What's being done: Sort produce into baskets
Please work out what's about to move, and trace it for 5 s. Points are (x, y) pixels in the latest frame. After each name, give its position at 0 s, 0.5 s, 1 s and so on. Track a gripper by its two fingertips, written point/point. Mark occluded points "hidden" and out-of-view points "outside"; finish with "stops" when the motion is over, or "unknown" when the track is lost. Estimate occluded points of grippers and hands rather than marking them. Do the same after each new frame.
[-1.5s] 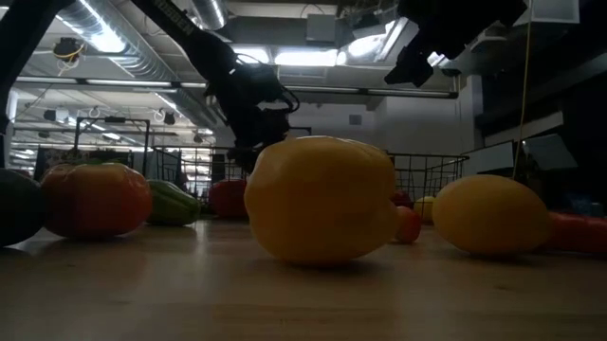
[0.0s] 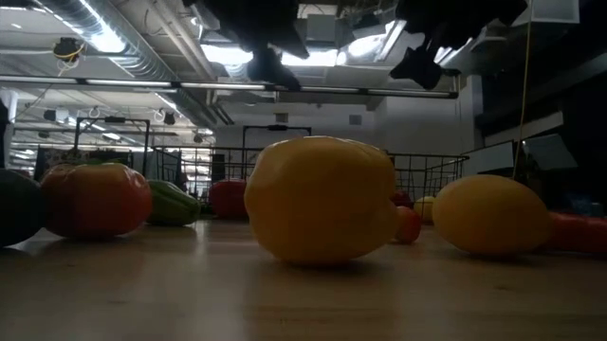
yellow mango: (491, 215) (491, 215) (491, 215) (491, 215) (491, 215) (484, 206) (444, 160) (405, 114) (372, 83) (370, 111) (368, 138)
robot's left gripper: (302, 86)/(307, 58) (311, 51)/outside (306, 45)/outside (305, 47)/outside (306, 47)/outside (306, 47)/outside (307, 46)/outside (306, 46)/outside (283, 46)/outside (284, 50)/(284, 7) (284, 50)/(285, 8)
robot's right gripper: (409, 27)/(393, 74) outside/(427, 57) (478, 58)/(487, 121) (469, 141)/(504, 185) (467, 192)/(509, 226) (469, 214)/(509, 243) (460, 202)/(492, 230) (402, 116)/(423, 147) (365, 81)/(379, 86) (376, 119)/(385, 116) (368, 144)/(378, 144)

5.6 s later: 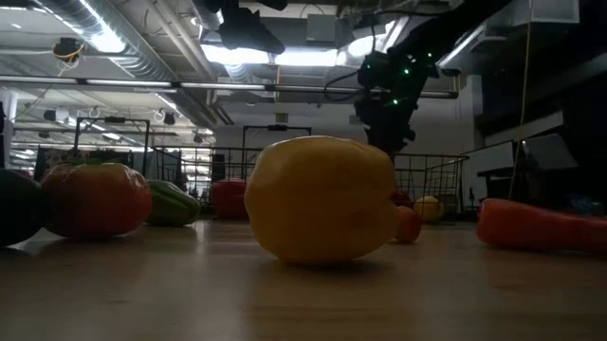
robot's left gripper: (285, 49)/(284, 8) (285, 49)/(284, 8) (285, 49)/(284, 8) (259, 73)/(252, 39) (230, 80)/(212, 44) (227, 76)/(215, 22) (189, 109)/(169, 70) (133, 148)/(120, 124) (115, 164)/(92, 144) (115, 180)/(94, 166) (119, 196)/(95, 191)
robot's right gripper: (370, 168)/(380, 169) (373, 176)/(385, 177) (372, 176)/(386, 177) (372, 176)/(386, 177) (372, 176)/(386, 177) (371, 169)/(385, 171) (359, 137)/(370, 141) (347, 119)/(351, 127) (348, 98)/(344, 108) (346, 75)/(337, 90) (345, 75)/(336, 90)

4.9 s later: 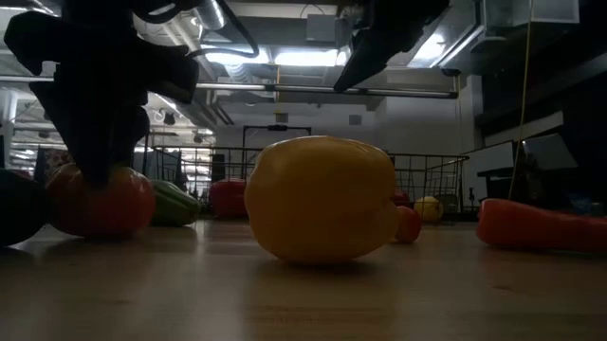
red tomato: (100, 200) (102, 200) (119, 200) (147, 194) (199, 181) (273, 150) (320, 123) (339, 109) (358, 96) (365, 143) hidden
robot's left gripper: (118, 196)/(94, 190) (124, 197)/(101, 191) (138, 196)/(123, 187) (144, 195)/(143, 182) (204, 181)/(225, 149) (275, 156)/(302, 119) (309, 129)/(333, 95) (325, 86)/(345, 59) (344, 97)/(366, 78) (348, 145)/(372, 133) (340, 168)/(365, 159)
robot's right gripper: (345, 76)/(337, 90) (344, 71)/(335, 87) (393, 7)/(373, 34) outside/(404, 2) outside/(415, 6) outside stops

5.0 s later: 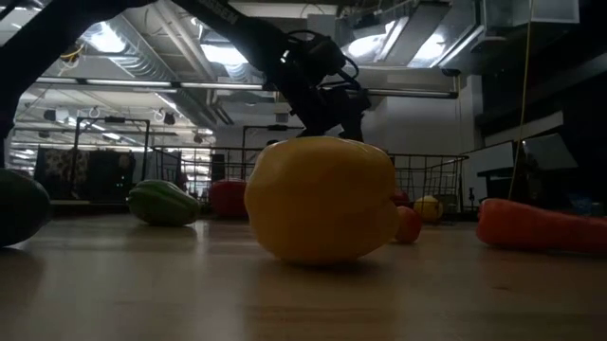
small yellow lemon: (428, 209) (427, 209) (426, 209) (427, 209) (433, 209) (448, 208) stops
dark red round fruit: (396, 206) (395, 206) (395, 206) (396, 205) (401, 205) (417, 201) stops
robot's left gripper: (340, 168)/(365, 159) (345, 169)/(369, 160) (351, 149)/(374, 139) (354, 146)/(377, 135) (357, 178)/(379, 174) (360, 178)/(380, 177) (359, 178)/(380, 176) (360, 178)/(381, 176) (361, 178)/(383, 174) (360, 178)/(385, 174) (380, 151)/(403, 141)

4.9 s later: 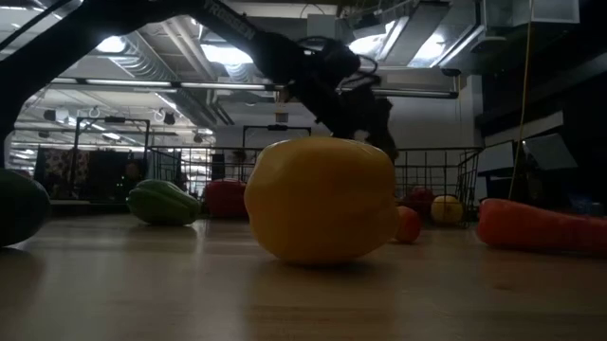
orange carrot: (548, 228) (548, 228) (548, 228) (548, 228) (548, 228) (548, 228) (541, 218) (510, 169) (479, 120) (392, 93) (280, 93)
robot's left gripper: (374, 162)/(398, 153) (385, 130)/(403, 118) (377, 140)/(388, 121) (433, 119)/(449, 98) (500, 144)/(535, 135) (511, 213)/(538, 224) (512, 226)/(531, 233) (514, 212)/(529, 214) (460, 142)/(469, 136) (353, 74)/(355, 64) (254, 83)/(258, 86)
robot's right gripper: outside outside outside outside outside outside outside (479, 2)/(460, 25) (500, 23)/(487, 47) (511, 29)/(500, 52) (507, 29)/(501, 54)

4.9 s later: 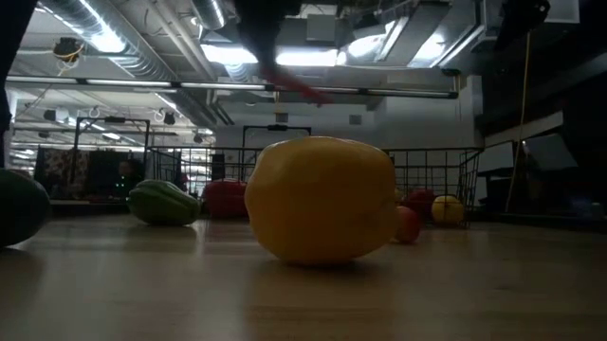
orange carrot: (292, 84) (237, 129) (215, 163) (204, 177) (204, 177) (205, 178) (208, 179) (207, 185) (206, 189) (207, 192) (213, 206)
robot's left gripper: (272, 78)/(275, 77) (222, 122)/(227, 127) (198, 154)/(202, 161) (192, 168)/(196, 175) (193, 169)/(198, 176) (195, 169)/(200, 176) (198, 169)/(203, 176) (198, 178)/(200, 186) (197, 183)/(198, 191) (197, 183)/(198, 191) (202, 187)/(207, 197)

